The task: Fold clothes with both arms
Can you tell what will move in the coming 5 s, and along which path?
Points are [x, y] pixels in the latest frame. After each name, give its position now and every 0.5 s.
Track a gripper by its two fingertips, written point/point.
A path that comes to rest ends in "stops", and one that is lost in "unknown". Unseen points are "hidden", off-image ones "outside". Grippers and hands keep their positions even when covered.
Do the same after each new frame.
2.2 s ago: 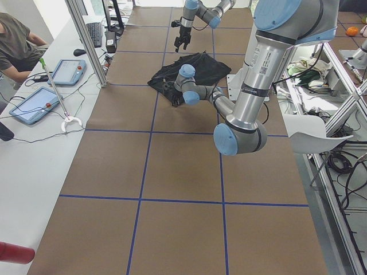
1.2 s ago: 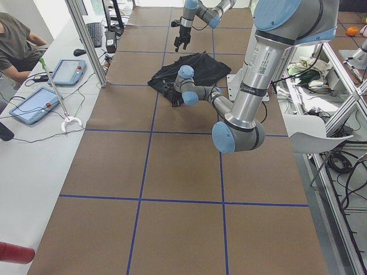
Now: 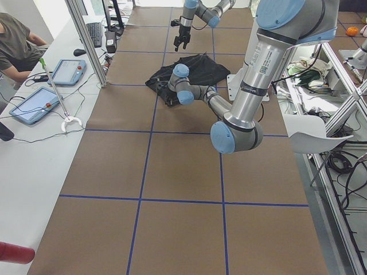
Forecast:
black garment: [187, 76] [180, 78] [174, 81] [167, 83] stops
robot's left gripper: [167, 103]/[167, 103] [148, 100]/[148, 100] [129, 96]/[129, 96] [124, 94]/[124, 93] [123, 89]/[124, 79] [133, 87]/[135, 75] [135, 86]/[136, 74] [136, 87]/[136, 74] [136, 87]/[137, 75] [136, 88]/[137, 76] [149, 86]/[148, 73]
robot's right gripper: [176, 51]/[183, 49] [176, 51]/[183, 49] [176, 51]/[184, 49] [176, 51]/[183, 49] [177, 53]/[183, 51] [185, 61]/[192, 60] [195, 68]/[203, 67] [195, 70]/[203, 69] [194, 70]/[202, 69] [196, 70]/[198, 69] [198, 65]/[198, 65]

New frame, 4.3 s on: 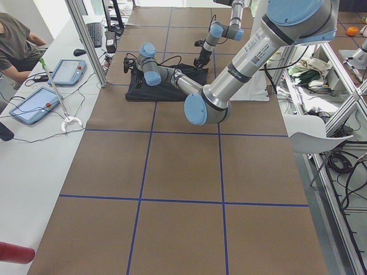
black garment: [167, 83] [168, 82] [170, 82] [171, 81] [171, 81] [171, 81] [172, 80] [171, 79] [169, 78] [165, 78] [161, 78]
robot's left gripper: [136, 87]/[137, 75] [139, 88]/[138, 75] [174, 87]/[171, 74] [203, 94]/[198, 83] [211, 97]/[206, 88] [210, 96]/[206, 90] [207, 89]/[207, 89] [209, 72]/[209, 72] [187, 67]/[187, 66] [167, 73]/[166, 73] [143, 80]/[142, 80]
robot's right gripper: [195, 70]/[200, 69] [197, 68]/[197, 68] [199, 63]/[199, 63] [199, 62]/[200, 62] [199, 63]/[200, 63] [199, 62]/[200, 62] [200, 62]/[200, 62] [205, 53]/[206, 53] [189, 52]/[190, 52] [171, 55]/[172, 55] [156, 60]/[157, 60]

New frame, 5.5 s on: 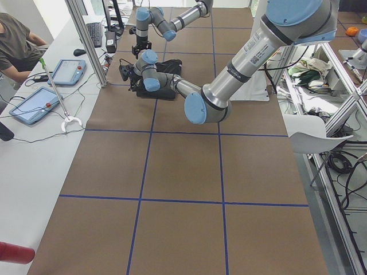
robot's left gripper: [129, 89]/[125, 78] [134, 86]/[130, 72] [142, 95]/[145, 82] [135, 118]/[144, 106] [120, 151]/[135, 139] [121, 172]/[135, 156] [127, 176]/[140, 159] [132, 171]/[141, 153] [137, 171]/[146, 153] [141, 166]/[150, 148] [143, 165]/[152, 147]
robot's right gripper: [138, 59]/[146, 56] [141, 54]/[151, 51] [151, 40]/[157, 36] [162, 22]/[165, 18] [168, 8]/[169, 3] [174, 1]/outside [178, 2]/outside [179, 5]/[179, 0] [180, 7]/[181, 2] stops

